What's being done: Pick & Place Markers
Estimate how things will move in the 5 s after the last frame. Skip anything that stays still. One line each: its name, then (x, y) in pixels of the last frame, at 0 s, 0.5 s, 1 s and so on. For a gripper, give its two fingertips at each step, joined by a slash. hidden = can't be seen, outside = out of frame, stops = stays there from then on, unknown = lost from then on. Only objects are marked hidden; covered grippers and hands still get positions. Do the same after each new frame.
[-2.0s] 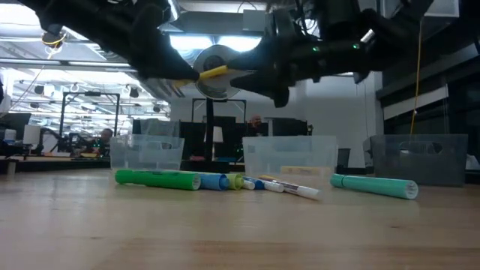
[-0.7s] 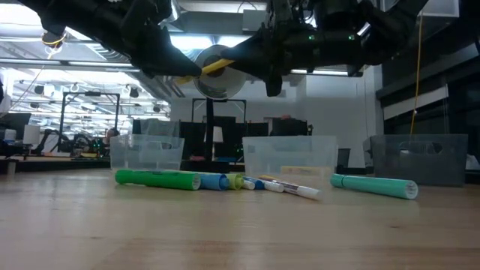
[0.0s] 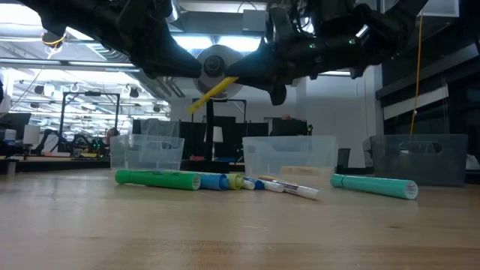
yellow marker: (214, 92) (251, 87) (316, 92) (346, 90) (371, 81) (388, 112) (398, 148) (404, 165) (411, 176) (409, 176) (407, 176)
robot's left gripper: (201, 74)/(201, 68) (195, 68)/(195, 61) (187, 40)/(186, 32) (185, 43)/(184, 36) (185, 44)/(183, 37) (184, 45)/(183, 39) (184, 46)/(182, 40) (184, 46)/(182, 40) (184, 47)/(182, 40) (184, 47)/(182, 40) (183, 43)/(179, 35)
robot's right gripper: (224, 76)/(225, 79) (259, 67)/(259, 70) (316, 75)/(317, 79) (354, 97)/(355, 98) (365, 57)/(367, 57) (383, 105)/(385, 104) (387, 140)/(391, 138) (381, 147)/(387, 146) (380, 156)/(388, 155) (351, 124)/(358, 125) (326, 97)/(332, 103)

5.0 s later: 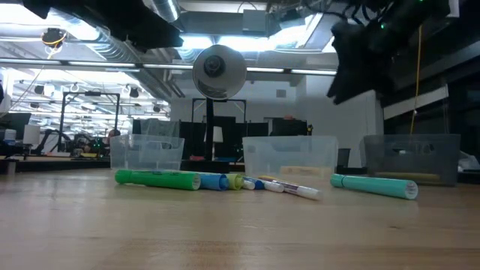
yellow marker: (281, 182) (281, 182) (281, 182) (281, 182) (283, 182) (289, 182) (296, 181) (301, 180) (297, 177) (283, 170) (264, 158)
robot's left gripper: (183, 43)/(179, 35) (181, 50)/(176, 44) (179, 50)/(174, 46) (174, 66)/(170, 64) (173, 68)/(168, 67) (174, 68)/(168, 67) (174, 68)/(169, 67) (174, 70)/(169, 67) (183, 99)/(179, 98) (185, 115)/(181, 114) (196, 135)/(193, 138)
robot's right gripper: (326, 97)/(332, 103) (282, 83)/(286, 93) (256, 80)/(260, 94) (255, 136)/(263, 142) (252, 156)/(268, 162) (258, 190)/(275, 190) (275, 194)/(281, 194) (276, 192)/(279, 192) (267, 180)/(269, 180) (250, 173)/(252, 173) (241, 168)/(244, 168)

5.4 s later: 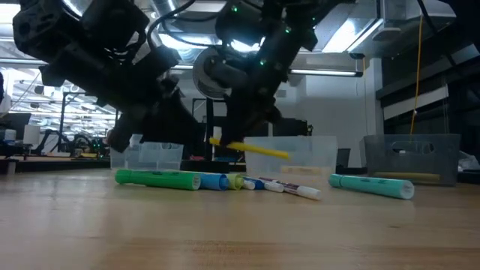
yellow marker: (249, 148) (243, 143) (239, 140) (237, 139) (237, 138) (246, 143) (271, 140) (307, 124) (344, 104) (372, 94) (395, 91)
robot's left gripper: (203, 131)/(199, 142) (208, 120)/(201, 137) (212, 123)/(202, 140) (211, 122)/(202, 138) (209, 124)/(203, 136) (208, 123)/(201, 139) (191, 136)/(185, 150) (182, 82)/(180, 89) (170, 37)/(168, 39) stops
robot's right gripper: (221, 143)/(223, 144) (215, 137)/(217, 138) (210, 134)/(213, 135) (207, 132)/(210, 133) (208, 132)/(211, 134) (215, 137)/(218, 139) (244, 149)/(246, 150) (279, 129)/(281, 129) (325, 103)/(327, 102) (349, 80)/(352, 79) (372, 96)/(375, 95)

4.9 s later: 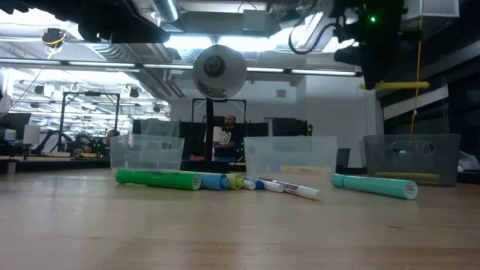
yellow marker: (395, 86) (399, 112) (403, 138) (403, 146) (402, 175) stops
robot's left gripper: (170, 37)/(169, 39) (170, 39)/(169, 40) (168, 43)/(167, 44) (166, 33)/(165, 29) (148, 25)/(145, 19) (130, 42)/(123, 34) (122, 58)/(113, 50) (127, 65)/(120, 59) stops
robot's right gripper: (369, 92)/(372, 90) (382, 122)/(386, 120) (377, 138)/(382, 137) (377, 141)/(383, 139) (375, 145)/(387, 141) (363, 137)/(374, 135) (325, 117)/(335, 121) (315, 98)/(327, 108) (315, 89)/(324, 100) (318, 91)/(324, 100) (314, 105)/(320, 112)

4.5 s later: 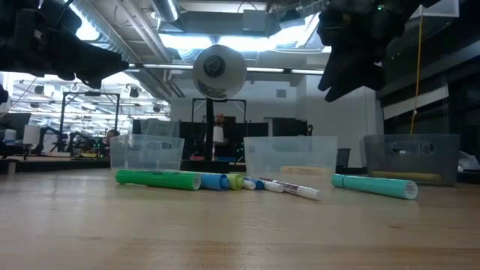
teal marker: (374, 186) (374, 186) (374, 186) (374, 186) (374, 186) (375, 186) (376, 186) (376, 185) (365, 182) (336, 165) (297, 139)
robot's right gripper: (318, 91)/(324, 100) (314, 105)/(320, 112) (326, 101)/(327, 111) (328, 117)/(333, 122) (322, 159)/(331, 159) (335, 184)/(344, 182) (344, 209)/(352, 204) (348, 213)/(353, 211) (337, 197)/(341, 196) (289, 156)/(292, 157) (247, 123)/(250, 125)

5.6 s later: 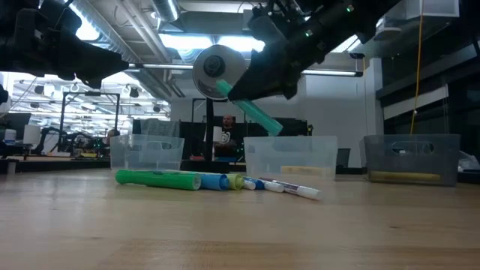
teal marker: (250, 108) (249, 96) (264, 96) (275, 108) (287, 119) (289, 134) (291, 149) (293, 162) (293, 170) stops
robot's right gripper: (228, 98)/(231, 100) (232, 87)/(234, 88) (248, 94)/(250, 92) (262, 109)/(264, 106) (276, 121)/(277, 119) (285, 142)/(286, 140) (283, 151)/(284, 149) (282, 150)/(285, 147) (266, 124)/(270, 123) (246, 99)/(250, 100) (235, 78)/(238, 82)

